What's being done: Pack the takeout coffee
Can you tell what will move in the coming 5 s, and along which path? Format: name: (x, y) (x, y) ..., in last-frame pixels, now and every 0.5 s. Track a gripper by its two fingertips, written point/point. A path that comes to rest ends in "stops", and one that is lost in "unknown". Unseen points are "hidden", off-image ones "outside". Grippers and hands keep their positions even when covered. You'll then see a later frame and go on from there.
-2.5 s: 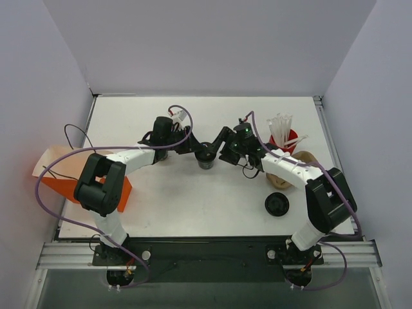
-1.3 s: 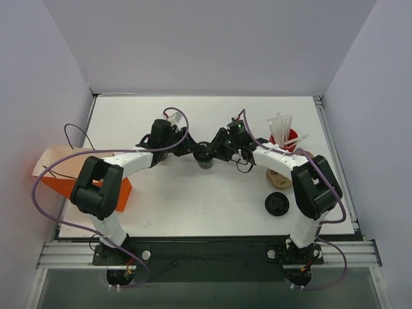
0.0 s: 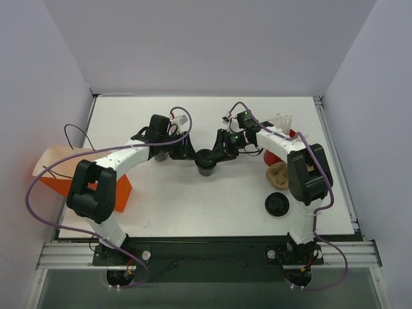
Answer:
coffee cup with black lid: (205, 162) (205, 162) (205, 162) (205, 162) (206, 161) (207, 160) (209, 159) (206, 160) (202, 162) (199, 164) (197, 165)
robot's left gripper: (192, 158)/(199, 158) (185, 164)/(191, 163) (189, 156)/(194, 155) (191, 156)/(196, 155) (193, 156)/(198, 156) (195, 155)/(199, 154) (197, 154)/(201, 153) (192, 161)/(198, 160) (187, 163)/(193, 162) (184, 158)/(190, 157) (184, 156)/(190, 155)
robot's right gripper: (209, 160)/(213, 161) (210, 160)/(214, 161) (210, 160)/(214, 161) (210, 160)/(213, 161) (210, 159)/(213, 161) (210, 159)/(214, 161) (212, 158)/(216, 159) (208, 158)/(212, 158) (204, 160)/(207, 160) (201, 161)/(205, 161) (200, 161)/(204, 161)

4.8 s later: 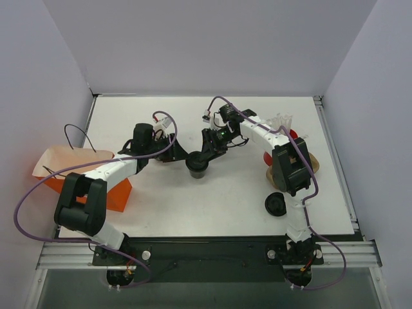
robot's left gripper: (185, 156)/(190, 156) (183, 156)/(189, 156) (185, 157)/(190, 156) (181, 158)/(187, 156) (183, 159)/(188, 158) (185, 157)/(190, 156) (183, 161)/(189, 160) (183, 164)/(188, 162) (183, 167)/(189, 165) (184, 168)/(190, 166) (178, 165)/(185, 163)

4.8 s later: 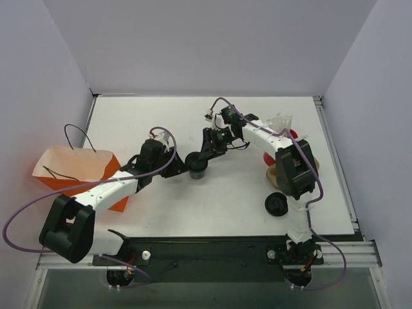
robot's left gripper: (181, 170)/(188, 168) (177, 164)/(184, 163) (178, 162)/(185, 161) (180, 159)/(187, 158) (183, 161)/(188, 160) (185, 163)/(190, 161) (186, 168)/(192, 167) (188, 170)/(193, 168) (183, 169)/(190, 168) stops

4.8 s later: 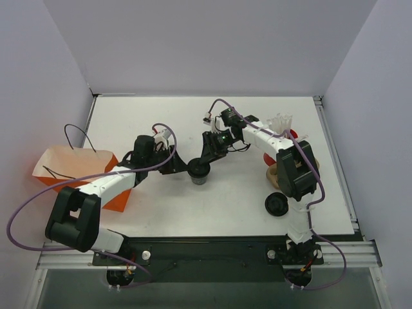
robot's left gripper: (183, 168)/(189, 168) (181, 171)/(188, 170) (186, 174)/(191, 172) (185, 173)/(190, 171) (187, 172)/(190, 170) (187, 171)/(189, 170) (181, 168)/(185, 165) (181, 166)/(186, 164) (183, 169)/(187, 166) (186, 169)/(189, 166) (189, 175)/(192, 171)

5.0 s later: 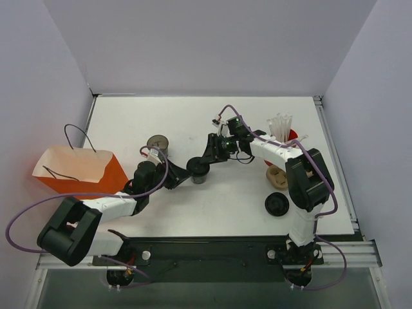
robot's left gripper: (189, 175)/(192, 172) (188, 175)/(192, 172) (186, 173)/(190, 170) (189, 170)/(190, 169) (185, 170)/(189, 167) (186, 168)/(190, 166) (189, 166)/(190, 165) (184, 161)/(189, 159) (186, 162)/(190, 160) stops

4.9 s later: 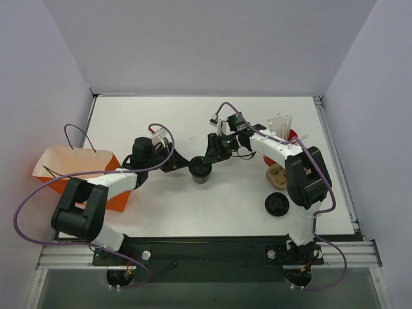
robot's left gripper: (186, 164)/(191, 163) (187, 165)/(191, 164) (190, 167)/(192, 166) (191, 173)/(194, 172) (187, 188)/(191, 187) (182, 175)/(187, 174) (178, 167)/(185, 166) (176, 167)/(184, 165) (179, 170)/(186, 169) (182, 171)/(188, 169) (183, 169)/(189, 167)

